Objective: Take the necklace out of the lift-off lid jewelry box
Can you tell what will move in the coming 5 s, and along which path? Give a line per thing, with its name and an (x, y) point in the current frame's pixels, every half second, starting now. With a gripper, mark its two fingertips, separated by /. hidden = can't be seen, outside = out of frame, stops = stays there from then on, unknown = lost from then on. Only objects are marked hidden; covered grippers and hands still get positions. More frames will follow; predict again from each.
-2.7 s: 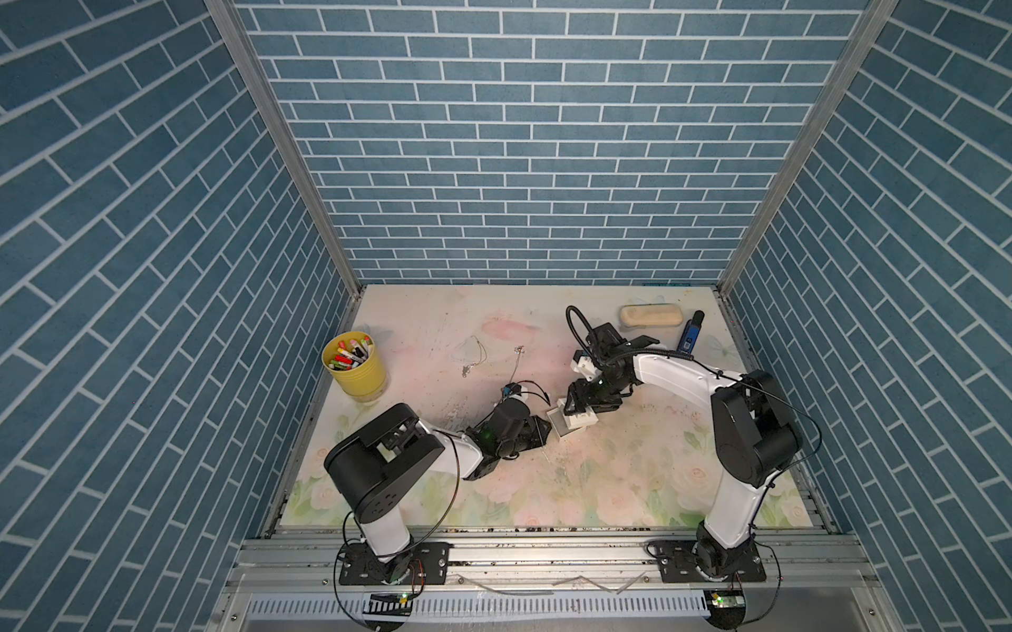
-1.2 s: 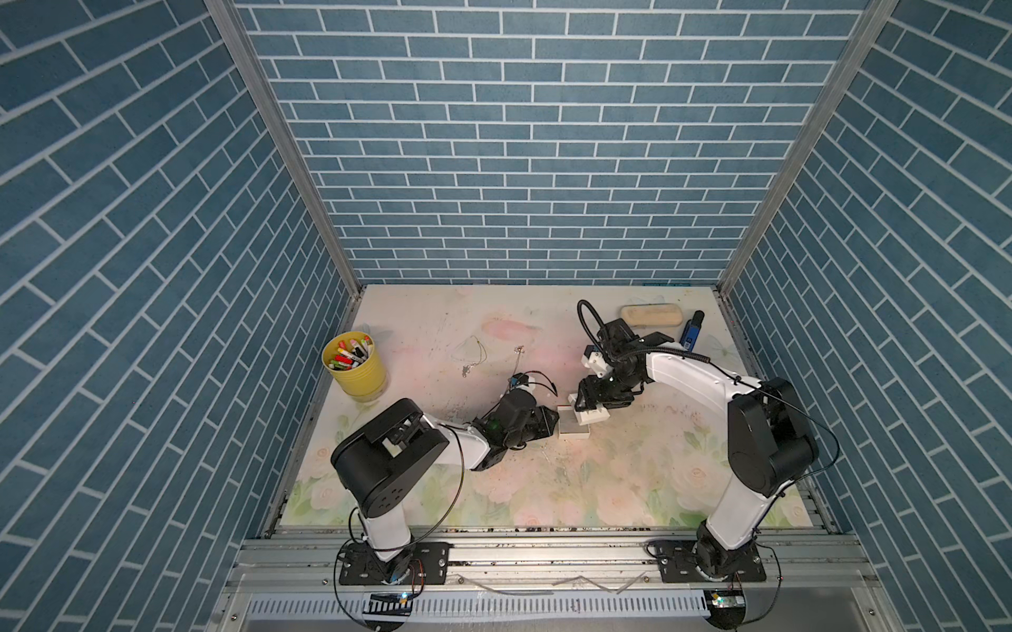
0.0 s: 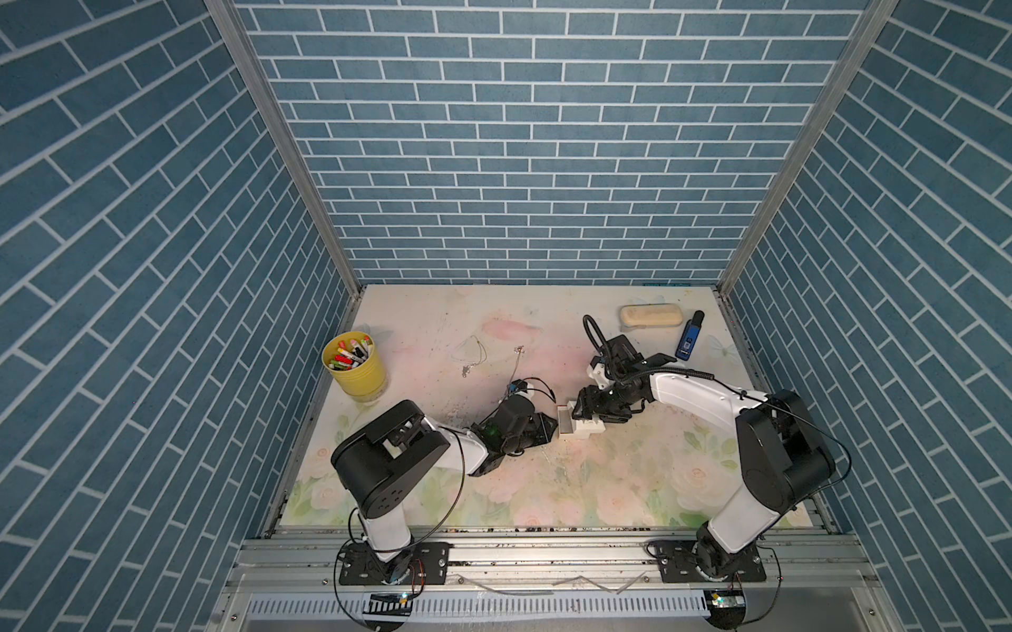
robot's left gripper: (551, 425)/(557, 423) (551, 425)/(557, 423) (553, 425)/(559, 423) (553, 426)/(558, 425) (551, 428)/(556, 426) (550, 427)/(555, 426) (542, 428)/(550, 426) (490, 368)/(519, 369) (406, 375)/(446, 382) (395, 379)/(434, 381) (391, 370)/(430, 369)
robot's right gripper: (574, 417)/(596, 420) (570, 418)/(592, 421) (568, 422)/(589, 425) (563, 419)/(587, 422) (560, 419)/(585, 423) (563, 420)/(583, 423) (565, 424)/(587, 426) (588, 388)/(625, 382) (667, 381)/(708, 384) (677, 383)/(716, 390) (677, 375)/(716, 382)

